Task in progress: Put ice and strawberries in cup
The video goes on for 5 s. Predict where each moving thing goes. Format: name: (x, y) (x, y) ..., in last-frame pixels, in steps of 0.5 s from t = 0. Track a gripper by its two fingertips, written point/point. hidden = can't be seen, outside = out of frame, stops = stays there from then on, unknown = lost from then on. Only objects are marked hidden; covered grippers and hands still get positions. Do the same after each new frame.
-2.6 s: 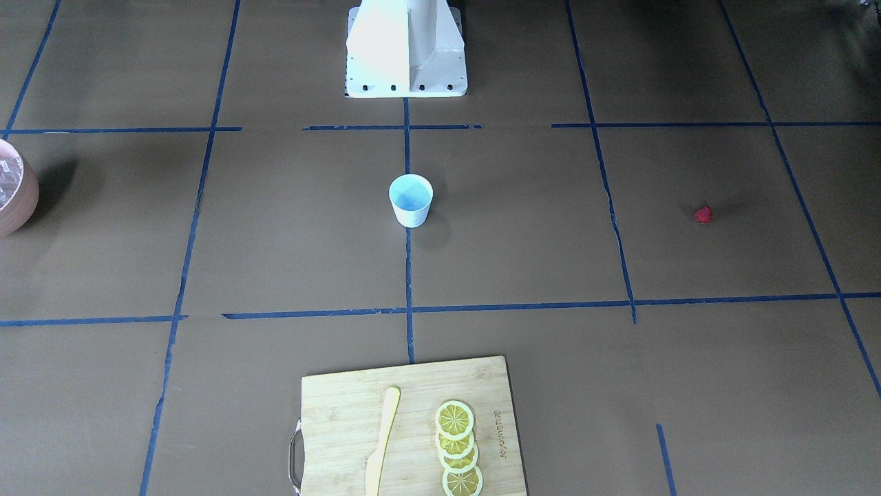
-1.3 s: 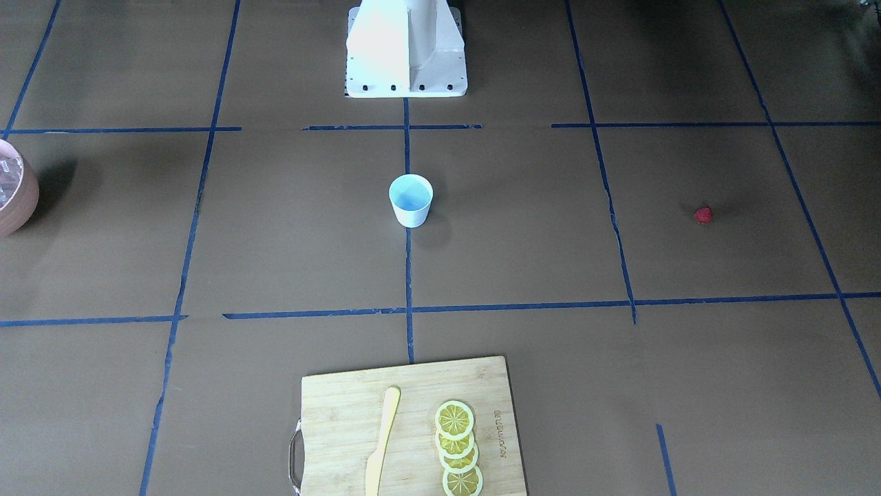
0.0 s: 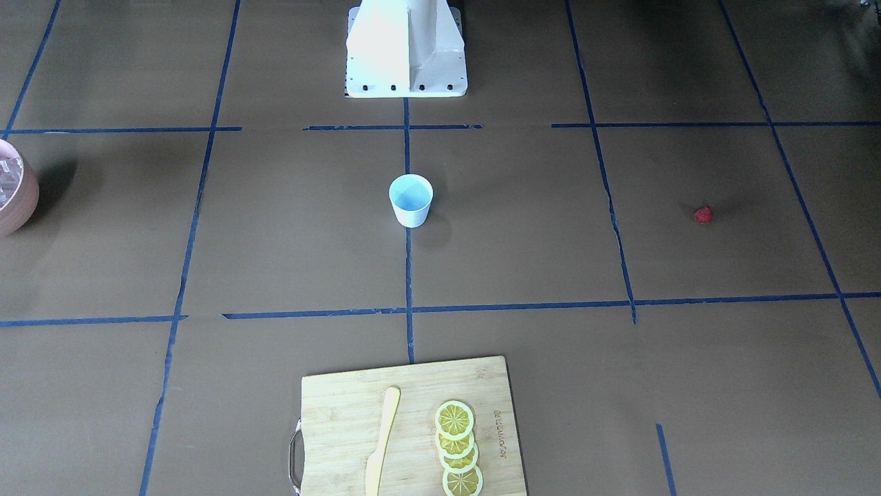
clear ice cube: hidden hidden hidden (67, 163) (190, 173) (314, 182) (384, 187) hidden hidden hidden hidden
robot's right gripper: outside outside outside (92, 161)/(78, 167) (264, 166)/(250, 170) (380, 182)/(367, 184) (412, 187)/(399, 188) (419, 187)/(407, 188) (419, 185)/(405, 187) (435, 179)/(390, 185) (427, 180)/(374, 187)

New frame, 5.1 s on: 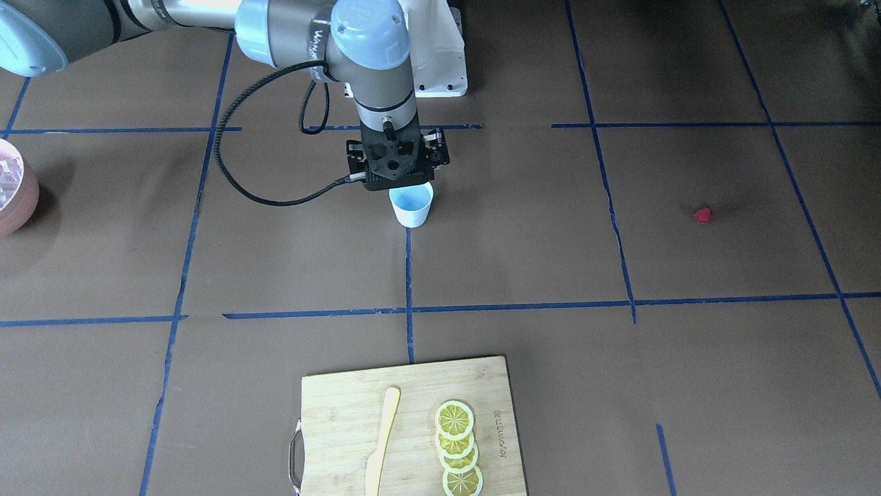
robot's right gripper: (407, 183)/(352, 189) (284, 199)/(222, 208) (128, 200)/(62, 214) (18, 179)/outside outside outside outside outside outside outside outside

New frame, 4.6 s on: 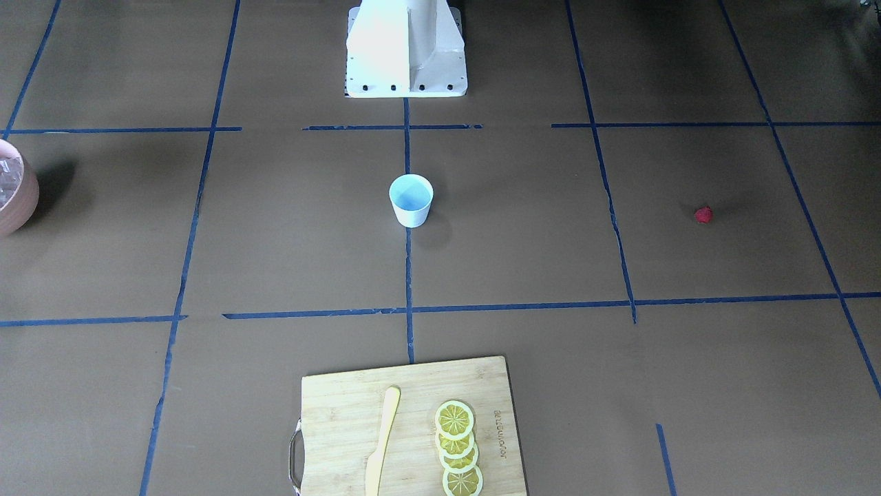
clear ice cube: hidden hidden hidden hidden hidden (351, 164) (372, 178) (393, 192) (410, 203) stops
robot's right gripper: outside outside outside outside (215, 167)/(200, 171) (367, 161)/(354, 163) (410, 169)/(397, 170) (419, 180)/(407, 182) (432, 177)/(398, 180) (405, 153)/(350, 155) (258, 132)/(192, 135)

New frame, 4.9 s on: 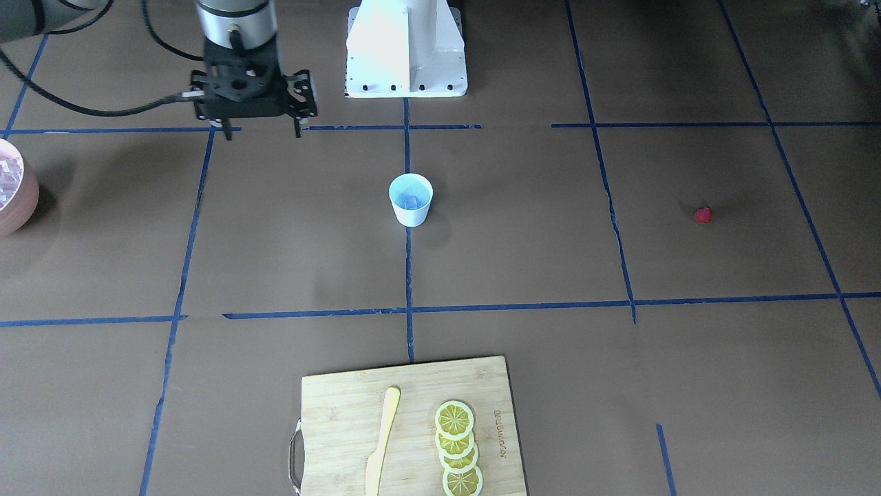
robot's right gripper: (294, 136)/(230, 138) (157, 131)/(85, 137) (43, 130)/outside outside outside outside outside outside outside stops

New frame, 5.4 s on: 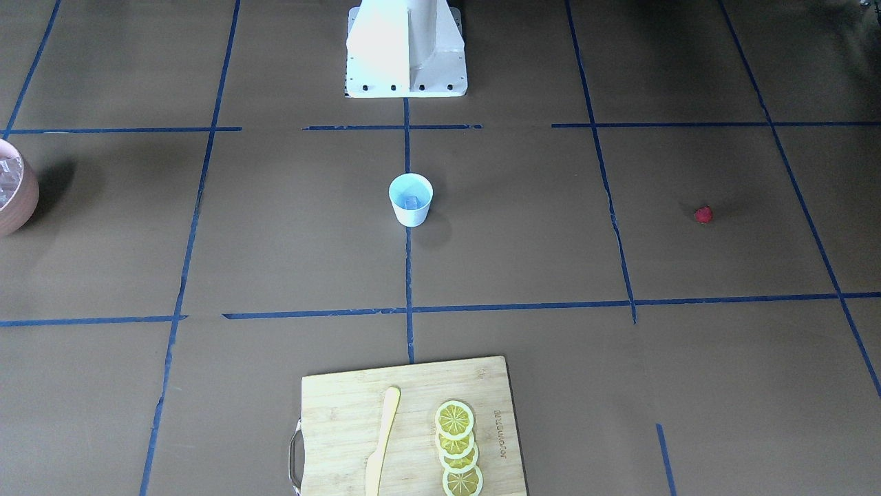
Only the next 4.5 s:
clear ice cube: hidden hidden hidden (253, 182) (314, 181) (407, 181) (410, 186) (411, 197) (410, 204) hidden
robot's left gripper: outside outside outside outside outside outside outside outside outside/(871, 142) (830, 172)/(782, 173)
robot's right gripper: outside outside outside (195, 184)/(181, 188) (362, 176)/(349, 176) (416, 183)/(404, 183) (420, 188)/(408, 188) (429, 186)/(400, 187) (431, 183)/(378, 184) (336, 180)/(275, 185)

